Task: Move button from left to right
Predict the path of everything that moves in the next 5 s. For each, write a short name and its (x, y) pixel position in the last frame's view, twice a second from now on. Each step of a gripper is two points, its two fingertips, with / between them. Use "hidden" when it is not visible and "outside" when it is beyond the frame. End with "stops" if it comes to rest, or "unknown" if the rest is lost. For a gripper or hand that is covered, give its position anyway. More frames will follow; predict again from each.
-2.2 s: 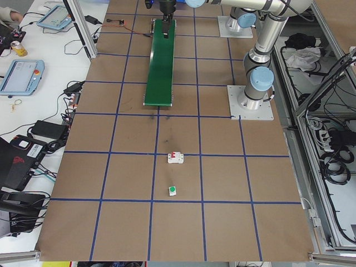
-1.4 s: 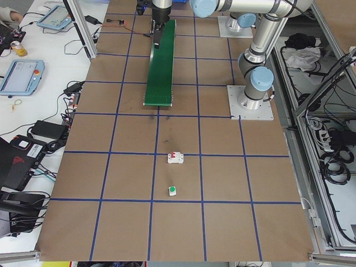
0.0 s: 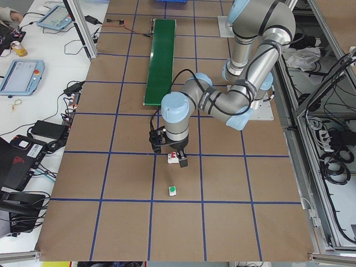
white switch with green push button: (172, 191) (172, 191) (172, 191) (172, 191) (172, 191) (172, 191) (172, 191) (172, 192) (172, 188) (169, 178) (160, 147)
robot gripper: (184, 166)/(181, 159) (181, 178)/(178, 169) (177, 189)/(175, 180) (174, 200)/(173, 191) (171, 201)/(171, 192) (169, 202)/(169, 193) (168, 201)/(169, 193) (169, 201)/(170, 194) (169, 196)/(170, 190) (167, 184)/(168, 178) (159, 149)/(159, 144)

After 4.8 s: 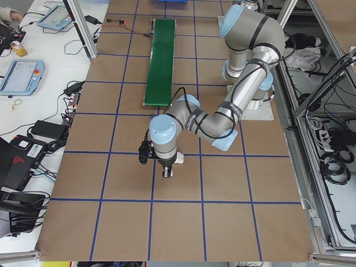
white switch with green push button: (168, 172) (150, 112) (152, 87) (153, 77) (153, 80) (153, 84) (154, 85) (154, 84) (152, 80) (152, 75) (152, 69)
robot gripper: (166, 177)/(167, 171) (149, 112)/(150, 108) (151, 86)/(151, 83) (152, 76)/(152, 73) (152, 80)/(152, 77) (152, 83)/(152, 80) (153, 85)/(153, 81) (153, 84)/(153, 80) (151, 78)/(151, 73) (155, 71)/(155, 66) (163, 62)/(163, 57)

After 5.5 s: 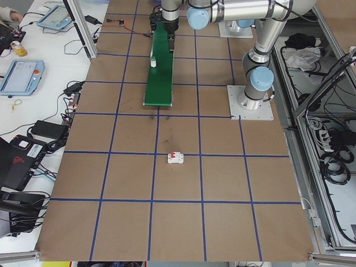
white switch with green push button: (153, 62) (154, 57) (155, 52) (155, 46) (156, 41) (156, 36) (157, 31) hidden hidden hidden hidden
robot gripper: (171, 53)/(171, 48) (165, 49)/(165, 44) (159, 45)/(159, 40) (154, 42)/(154, 37) (154, 41)/(154, 36) (154, 41)/(154, 36) (155, 41)/(155, 36) (156, 41)/(156, 36) (157, 40)/(157, 35) (159, 39)/(159, 34) (160, 38)/(160, 33)

